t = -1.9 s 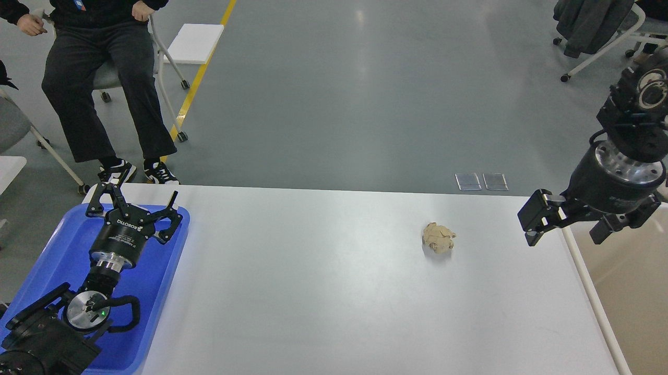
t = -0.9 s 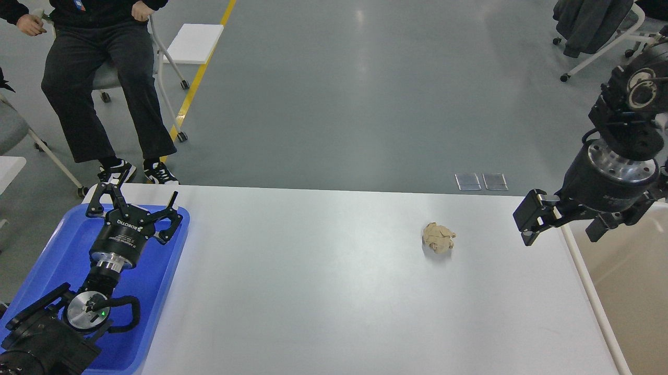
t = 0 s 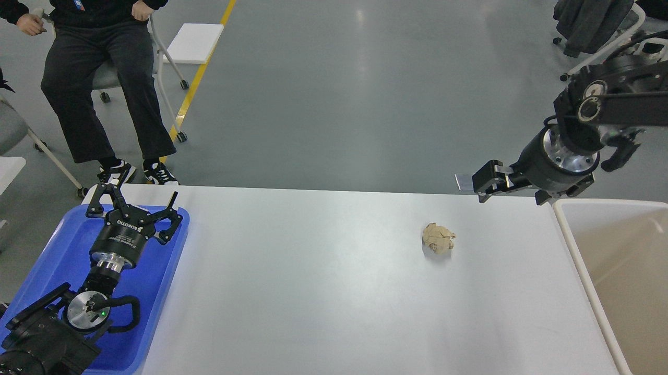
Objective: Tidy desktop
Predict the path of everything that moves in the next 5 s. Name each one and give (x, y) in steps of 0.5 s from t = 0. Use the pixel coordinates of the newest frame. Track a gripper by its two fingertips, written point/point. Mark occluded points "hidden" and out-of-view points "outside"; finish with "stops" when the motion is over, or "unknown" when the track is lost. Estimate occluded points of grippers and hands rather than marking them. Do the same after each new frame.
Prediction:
crumpled brown paper ball: (438, 239) (438, 239) (438, 239) (438, 239) (438, 239) (438, 239) (438, 239) (438, 239) (441, 239) (418, 243) (421, 221)
robot's right gripper: (473, 188)/(523, 193) (453, 196)/(497, 206) (434, 206)/(473, 216) (422, 206)/(459, 216) (417, 215)/(454, 220) (424, 217)/(461, 222) (425, 222)/(462, 228) (428, 226)/(457, 232) (442, 231)/(442, 231) (421, 240)/(421, 240) (415, 214)/(415, 214)

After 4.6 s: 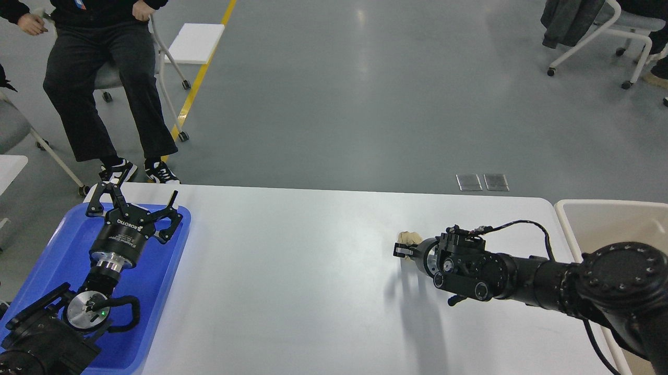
crumpled brown paper ball: (410, 245) (425, 213) (463, 192) (494, 174) (537, 154) (642, 176) hidden hidden hidden hidden hidden
robot's right gripper: (410, 241)/(410, 241) (423, 208)/(423, 208) (458, 184)/(458, 184) (490, 165)/(490, 165) (533, 146)/(533, 146) (646, 171)/(646, 171) outside outside outside outside outside

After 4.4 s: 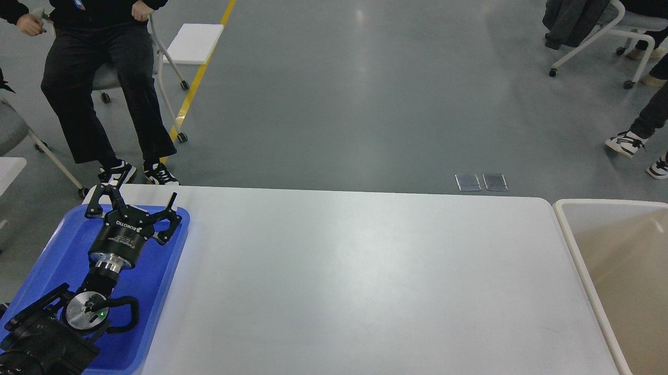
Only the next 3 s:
robot's right gripper: outside outside outside outside (656, 233)/(664, 276) (593, 180)/(572, 218) (552, 164)/(516, 192)

